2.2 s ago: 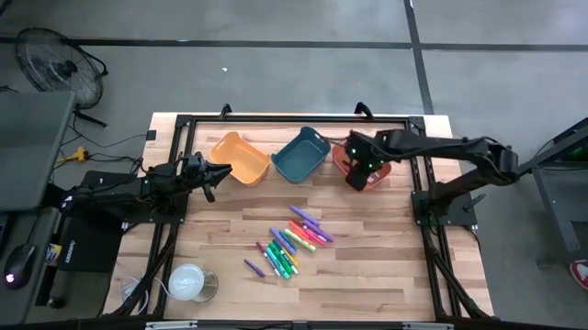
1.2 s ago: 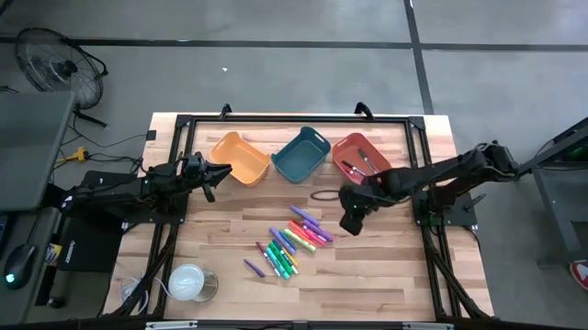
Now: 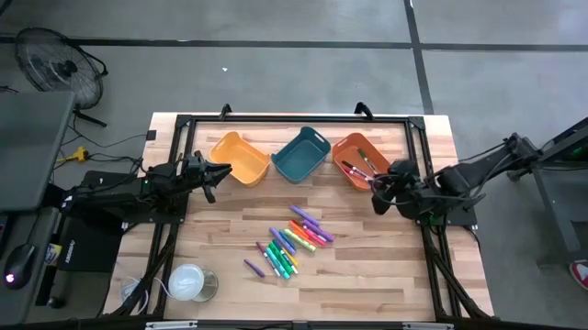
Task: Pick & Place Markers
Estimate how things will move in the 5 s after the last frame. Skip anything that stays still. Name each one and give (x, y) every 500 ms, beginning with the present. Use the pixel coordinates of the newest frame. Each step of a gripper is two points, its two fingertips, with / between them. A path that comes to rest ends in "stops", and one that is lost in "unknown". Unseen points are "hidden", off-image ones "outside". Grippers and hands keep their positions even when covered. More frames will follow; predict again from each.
robot's left gripper: (231, 166)/(232, 169) (231, 164)/(232, 167) (247, 166)/(247, 169) (262, 170)/(263, 174) (263, 173)/(263, 176) (277, 185)/(276, 189) (290, 193)/(285, 202) (300, 202)/(294, 209) stops

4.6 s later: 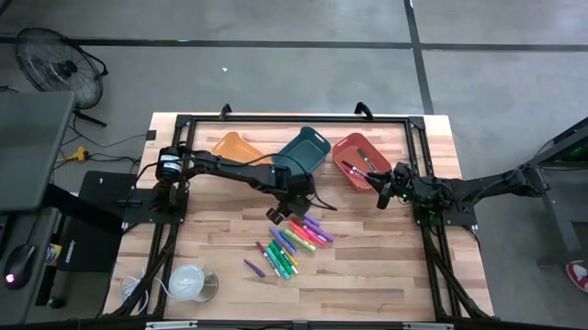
lavender marker: (304, 215) (304, 215) (304, 215) (304, 216) (305, 216) (322, 193) (324, 152) (313, 145) (305, 148) (305, 156) (308, 166)
robot's left gripper: (302, 205)/(296, 212) (305, 205)/(299, 212) (303, 208)/(297, 215) (300, 212)/(296, 217) (299, 213)/(298, 216) (312, 194)/(312, 198) (317, 153)/(318, 156) (307, 144)/(309, 146) (297, 156)/(299, 157) (296, 156)/(301, 159) (299, 156)/(304, 160)

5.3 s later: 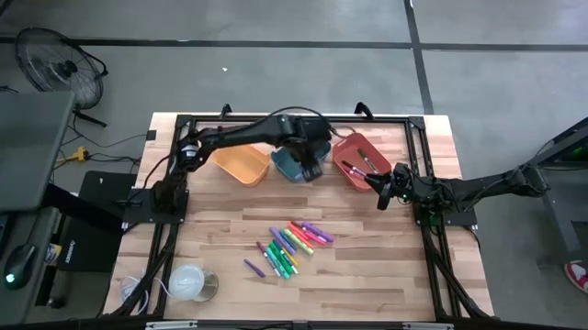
thick purple marker: (318, 231) (318, 231) (318, 231) (318, 231) (318, 231) (318, 231) (316, 226) (313, 224) (313, 223) (317, 208) (323, 182)
robot's left gripper: (309, 160)/(312, 167) (322, 195)/(320, 203) (318, 207)/(313, 218) (313, 214)/(308, 226) (319, 217)/(313, 228) (321, 218)/(315, 229) (319, 220)/(313, 231) (317, 218)/(313, 226) (316, 220)/(315, 223) (318, 206)/(317, 209) (324, 182)/(325, 184)

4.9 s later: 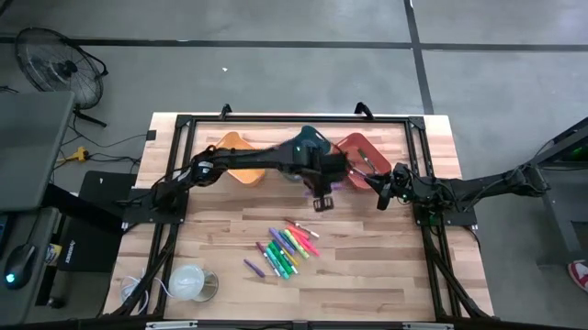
thick purple marker: (324, 186) (316, 165) (311, 154) (307, 154) (301, 161) (303, 167) stops
robot's left gripper: (325, 186)/(326, 189) (312, 167)/(314, 169) (311, 145)/(313, 147) (308, 150)/(310, 152) (302, 155)/(305, 158) (301, 154)/(307, 161) (298, 152)/(304, 160) (283, 175)/(292, 180) (253, 216)/(264, 217) (247, 247)/(259, 247) (246, 251)/(251, 262)

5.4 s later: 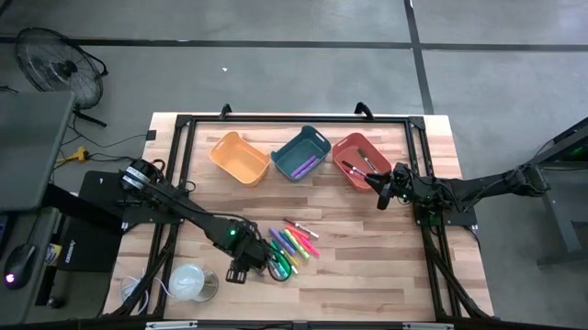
short dark purple marker: (254, 268) hidden hidden hidden hidden hidden hidden (258, 253) hidden hidden (252, 163)
robot's left gripper: (249, 252)/(247, 264) (250, 258)/(244, 269) (256, 259)/(250, 270) (256, 262)/(249, 272) (255, 264)/(250, 272) (254, 269)/(254, 270) (254, 265)/(253, 266) (253, 231)/(253, 233) (255, 180)/(256, 181) (247, 161)/(248, 161) (248, 166)/(249, 165)

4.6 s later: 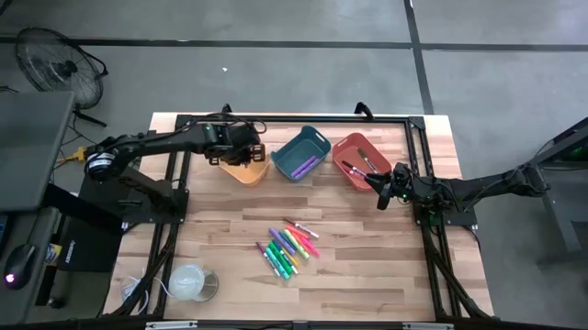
white marker with purple cap: (268, 259) (268, 259) (268, 259) (268, 259) (268, 259) (268, 259) (268, 259) (268, 259) (266, 260) (264, 259) (256, 263)
robot's left gripper: (247, 159)/(248, 159) (249, 165)/(251, 164) (247, 165)/(253, 162) (258, 167)/(264, 170) (254, 206)/(256, 212) (253, 235)/(253, 242) (260, 250)/(256, 257) (264, 246)/(256, 256) (264, 248)/(258, 256) (257, 255)/(256, 256) (247, 256)/(246, 257)

